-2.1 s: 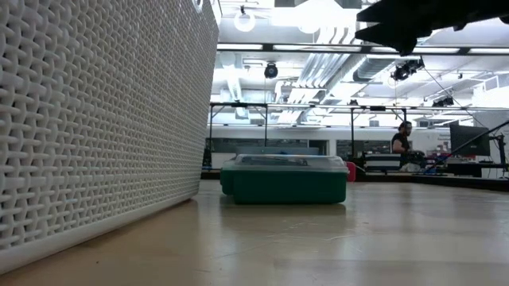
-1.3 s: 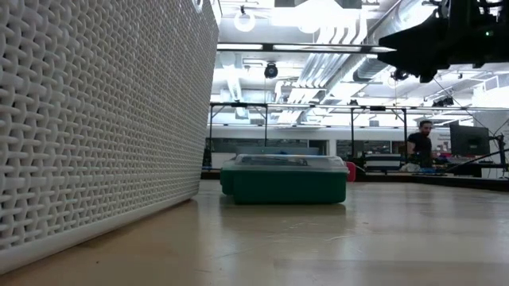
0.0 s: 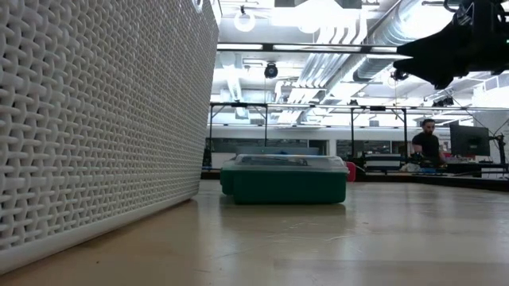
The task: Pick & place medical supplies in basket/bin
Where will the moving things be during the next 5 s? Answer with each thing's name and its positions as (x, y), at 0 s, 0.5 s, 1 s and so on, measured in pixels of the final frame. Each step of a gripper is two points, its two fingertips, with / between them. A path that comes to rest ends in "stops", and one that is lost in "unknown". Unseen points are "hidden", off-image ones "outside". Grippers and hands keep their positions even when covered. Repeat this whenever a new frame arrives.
robot's left gripper: (187, 109)/(195, 108) (187, 109)/(195, 108) (187, 109)/(195, 108) (187, 109)/(195, 108) (187, 109)/(195, 108) (187, 109)/(195, 108) (187, 109)/(195, 108) (187, 109)/(195, 108) (187, 109)/(195, 108) (178, 85)/(184, 83) (149, 75)/(155, 71)
robot's right gripper: (395, 50)/(391, 63) (399, 47)/(392, 60) (412, 44)/(397, 60) (416, 46)/(398, 63) (423, 49)/(402, 66) stops

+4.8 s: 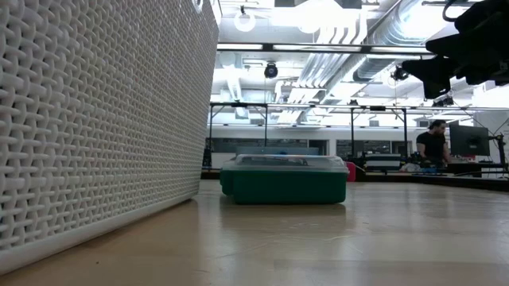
robot's left gripper: (160, 77)/(166, 74) (137, 74)/(144, 70) (126, 67)/(133, 63) (118, 68)/(126, 63) (118, 86)/(127, 82) (118, 106)/(127, 101) (118, 105)/(127, 101) (119, 106)/(128, 102) (121, 114)/(130, 110) (120, 109)/(129, 104) (119, 106)/(128, 102)

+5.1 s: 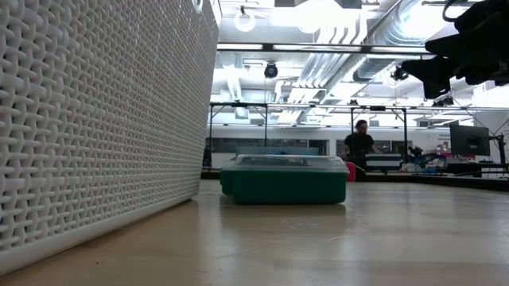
robot's left gripper: (119, 106)/(128, 102) (119, 106)/(128, 102) (121, 99)/(129, 96) stops

